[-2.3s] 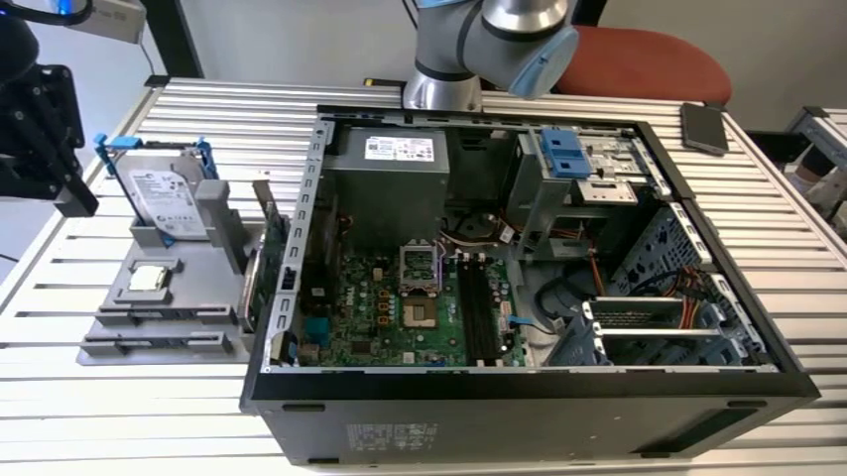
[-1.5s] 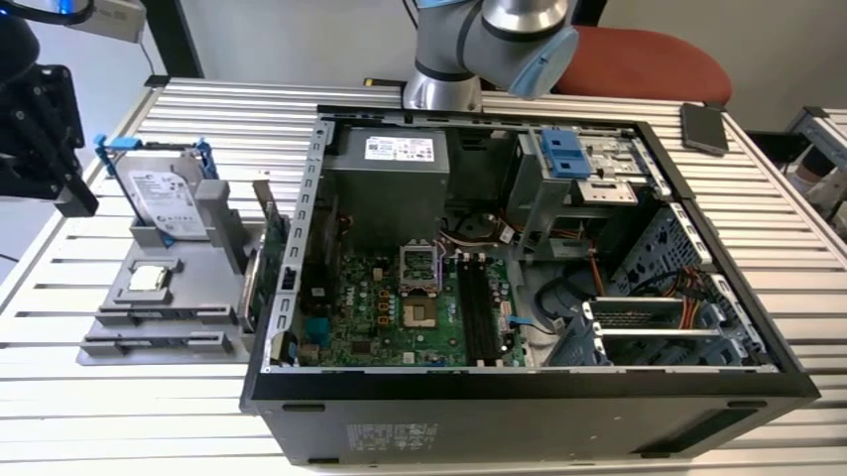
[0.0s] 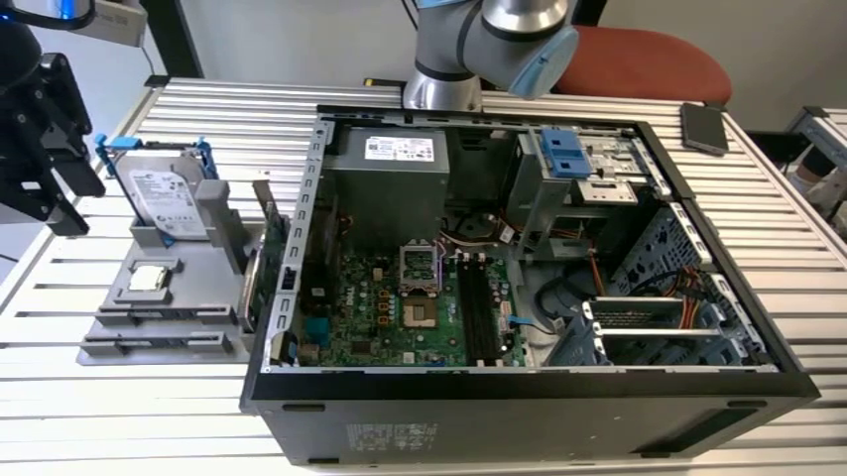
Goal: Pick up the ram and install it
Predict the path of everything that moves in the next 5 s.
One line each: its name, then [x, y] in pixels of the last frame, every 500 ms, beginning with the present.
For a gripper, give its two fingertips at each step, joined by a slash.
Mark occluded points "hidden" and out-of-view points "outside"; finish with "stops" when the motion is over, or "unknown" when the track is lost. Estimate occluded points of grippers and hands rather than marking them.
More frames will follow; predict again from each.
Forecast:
gripper: [90, 162]/[56, 243] [96, 167]/[58, 249] [101, 175]/[64, 256] [106, 183]/[71, 263] [110, 190]/[77, 271] [115, 198]/[83, 277] [119, 205]/[88, 284] [123, 211]/[93, 290] [127, 218]/[98, 296] [131, 225]/[103, 302] [135, 231]/[108, 308]

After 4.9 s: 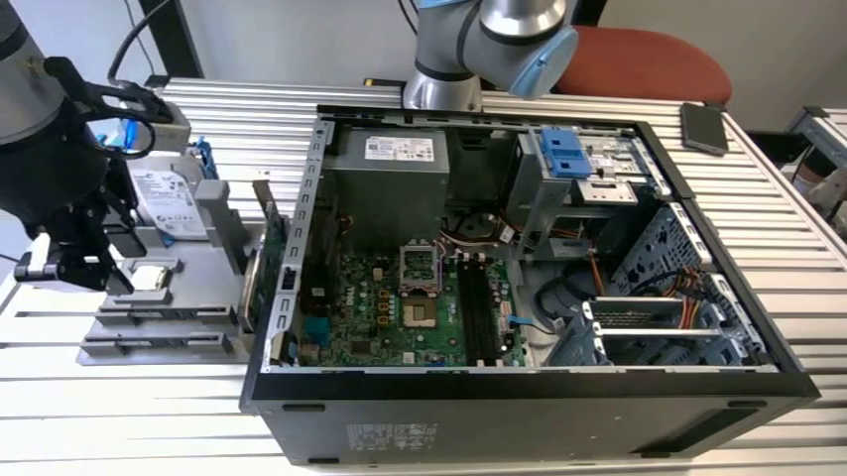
gripper: [134, 230]/[107, 307] [137, 236]/[111, 313] [139, 243]/[114, 319] [141, 249]/[116, 324] [144, 256]/[119, 331] [143, 268]/[118, 345] [142, 282]/[117, 361] [145, 287]/[120, 366] [148, 291]/[123, 370] [150, 294]/[124, 373] [152, 297]/[126, 374]

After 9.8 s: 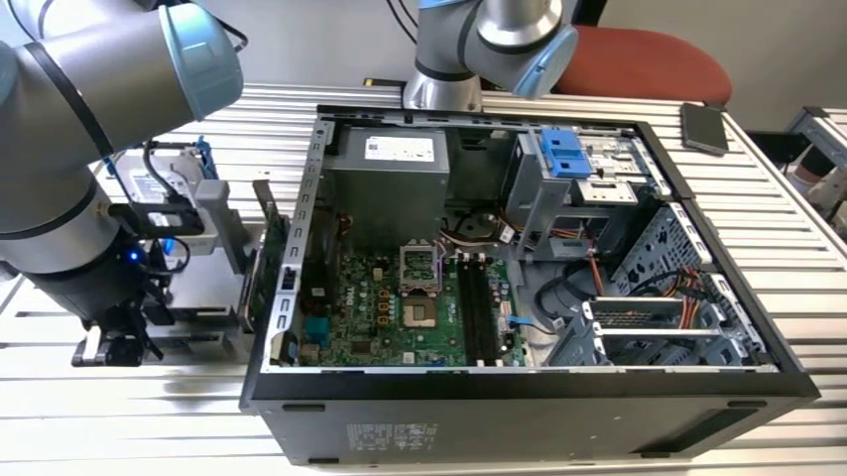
RAM stick: [153, 341] [153, 341] [153, 341] [153, 341] [153, 341] [153, 341] [153, 340] [150, 337] [144, 332] [138, 325] [133, 319]
gripper: [163, 302]/[138, 376] [157, 336]/[153, 347] [156, 342]/[156, 342] [156, 342]/[156, 342] [156, 342]/[156, 342] [156, 342]/[156, 342] [156, 342]/[156, 342] [155, 341]/[155, 341] [150, 335]/[150, 335] [145, 328]/[145, 328] [139, 321]/[139, 321]

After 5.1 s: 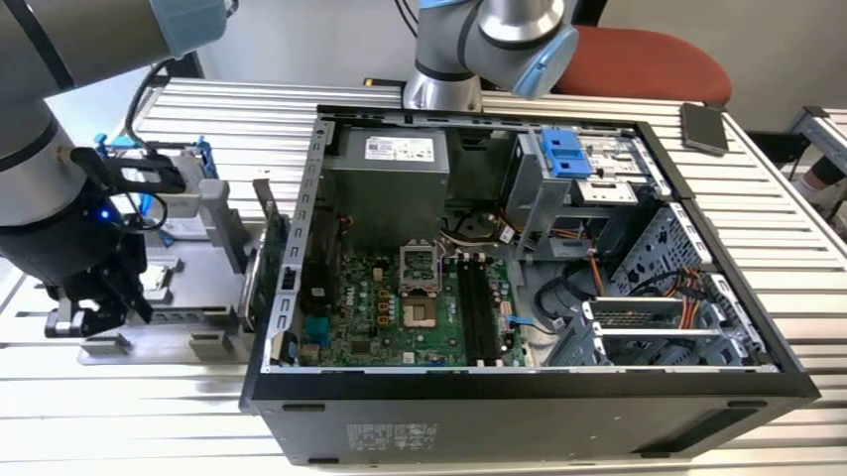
RAM stick: [132, 317] [127, 312] [123, 306] [120, 301] [117, 296] [113, 291] [110, 286] [108, 282] [108, 278] [110, 273] [112, 268]
gripper: [138, 319]/[138, 319] [133, 313]/[133, 313] [128, 306]/[128, 306] [123, 300]/[123, 300] [120, 296]/[120, 296] [116, 291]/[116, 291] [113, 286]/[113, 286] [109, 283]/[109, 283] [104, 275]/[104, 275] [96, 265]/[96, 265] [92, 260]/[92, 260]

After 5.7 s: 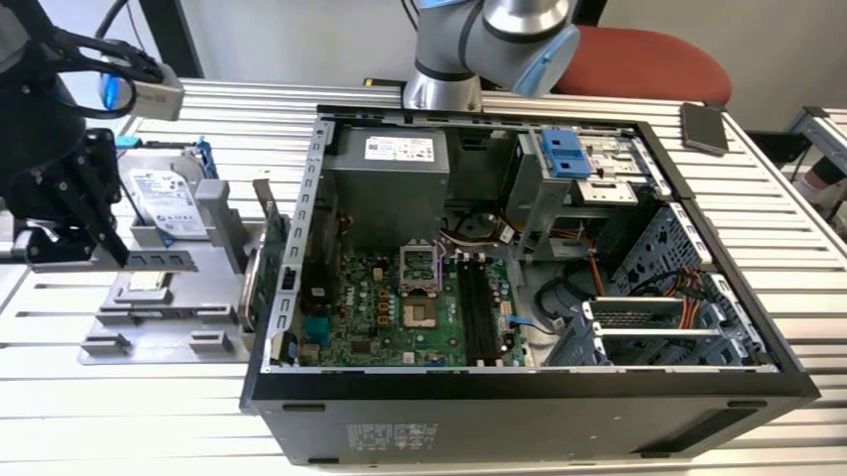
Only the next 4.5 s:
RAM stick: [114, 260] [140, 260] [165, 261] [192, 262] [192, 257] [186, 247] [181, 237] [204, 237] [229, 237] [262, 237]
gripper: [110, 260]/[110, 260] [138, 260]/[138, 260] [166, 260]/[166, 260] [193, 261]/[193, 261] [200, 258]/[200, 258] [192, 243]/[192, 243] [189, 235]/[189, 235] [215, 235]/[215, 235] [242, 235]/[242, 235] [270, 235]/[270, 235]

